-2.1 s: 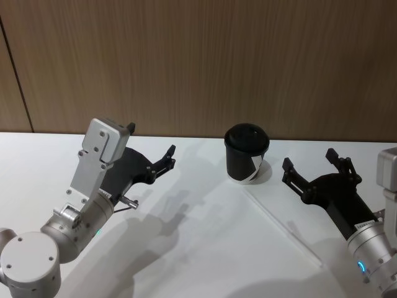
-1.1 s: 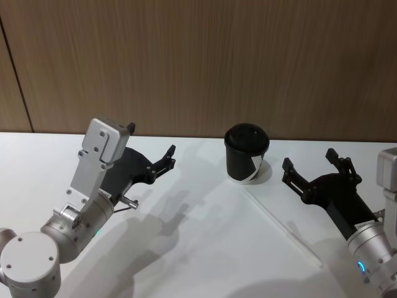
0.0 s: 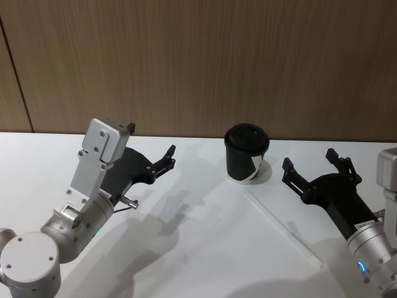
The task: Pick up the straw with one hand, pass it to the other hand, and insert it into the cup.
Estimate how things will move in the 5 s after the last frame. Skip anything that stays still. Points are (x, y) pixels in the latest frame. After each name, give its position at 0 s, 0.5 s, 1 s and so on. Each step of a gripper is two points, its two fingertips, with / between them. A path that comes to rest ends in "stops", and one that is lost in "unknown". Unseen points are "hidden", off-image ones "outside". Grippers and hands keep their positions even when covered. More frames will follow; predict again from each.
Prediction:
robot's right gripper: (287, 161)/(329, 151) (287, 161)/(329, 151) (287, 161)/(329, 151) (285, 165)/(327, 152) (282, 179)/(320, 160) (281, 196)/(318, 172) (284, 216)/(318, 190) (281, 232)/(313, 206) (277, 244)/(308, 217) (278, 248)/(308, 223) (278, 248)/(309, 225)

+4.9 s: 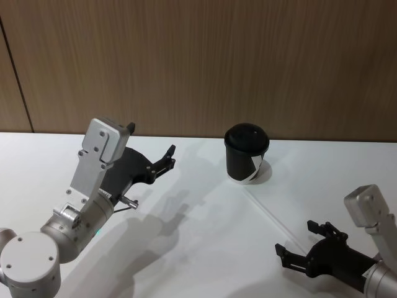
white straw: (283, 227) (283, 227) (283, 227) (283, 227) (283, 227) (283, 227) (281, 228) (277, 228) (274, 229) (276, 226) (274, 194)
robot's right gripper: (278, 248)/(309, 224) (278, 249)/(309, 227) (277, 250)/(307, 227) (275, 252)/(304, 231) (273, 253)/(303, 232) (274, 251)/(301, 233) (281, 246)/(295, 237) (289, 243)/(291, 242) (290, 243)/(291, 242) (289, 236)/(290, 235) (294, 210)/(295, 210)

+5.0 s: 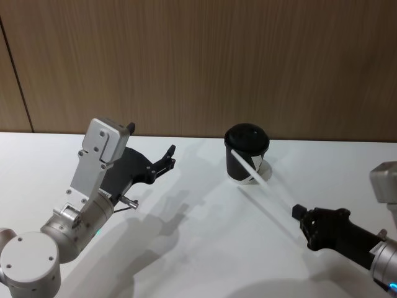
white straw: (274, 194) (282, 161) (270, 129) (259, 105) (256, 98) (253, 92) stops
robot's left gripper: (133, 125)/(172, 147) (133, 125)/(172, 147) (133, 125)/(172, 147) (133, 125)/(172, 147) (133, 125)/(172, 147) (138, 125)/(176, 147) (159, 125)/(196, 146) (179, 119)/(214, 136) (194, 98)/(227, 107) (207, 85)/(237, 87) (213, 92)/(241, 90)
robot's right gripper: (294, 210)/(295, 210) (304, 182)/(305, 181) (294, 153)/(295, 152) (282, 132)/(283, 131) (277, 123)/(278, 122) (276, 120)/(277, 120) stops

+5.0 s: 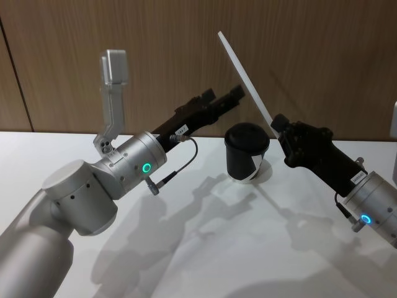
robot's left gripper: (213, 92)/(241, 90) (226, 87)/(253, 84) (234, 83)/(260, 82) (236, 85)/(263, 85) (239, 84)/(264, 84) (245, 83)/(259, 83) (249, 85)/(251, 85) (249, 85)/(250, 85) (249, 85)/(250, 85) (244, 80)/(245, 80) (248, 69)/(249, 69)

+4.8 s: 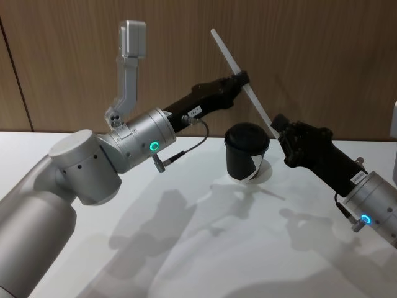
white straw: (246, 86) (250, 82) (250, 77) (247, 72) (246, 70) (249, 73) (248, 73) (248, 74) (249, 76) stops
robot's left gripper: (245, 74)/(246, 74) (252, 67)/(253, 68) (251, 70)/(252, 70) (248, 62)/(249, 63) (249, 62)/(250, 63) (251, 66)/(252, 66) (250, 67)/(251, 68) (250, 67)/(251, 68) (251, 69)/(252, 70) stops

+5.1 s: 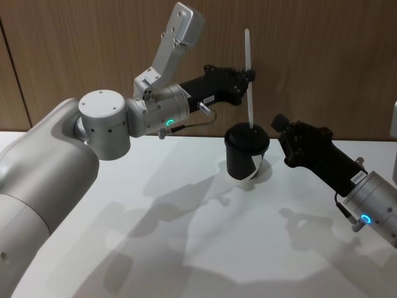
white straw: (249, 78) (249, 78) (249, 81) (252, 96) (255, 112) (257, 125) stops
robot's left gripper: (251, 72)/(253, 72) (251, 71)/(252, 72) (252, 73)/(253, 74) (254, 75)/(255, 76) (253, 73)/(260, 79) (248, 68)/(268, 84) (244, 67)/(272, 88) (241, 72)/(270, 94) (234, 79)/(264, 102) (231, 82)/(262, 105) (230, 83)/(261, 107)
robot's right gripper: (275, 119)/(276, 118) (275, 119)/(276, 118) (275, 119)/(276, 118) (275, 119)/(276, 118) (275, 119)/(276, 118) (275, 119)/(276, 118) (275, 119)/(276, 118) (280, 102)/(281, 102) (286, 74)/(287, 74) (275, 65)/(276, 65) (266, 64)/(267, 64)

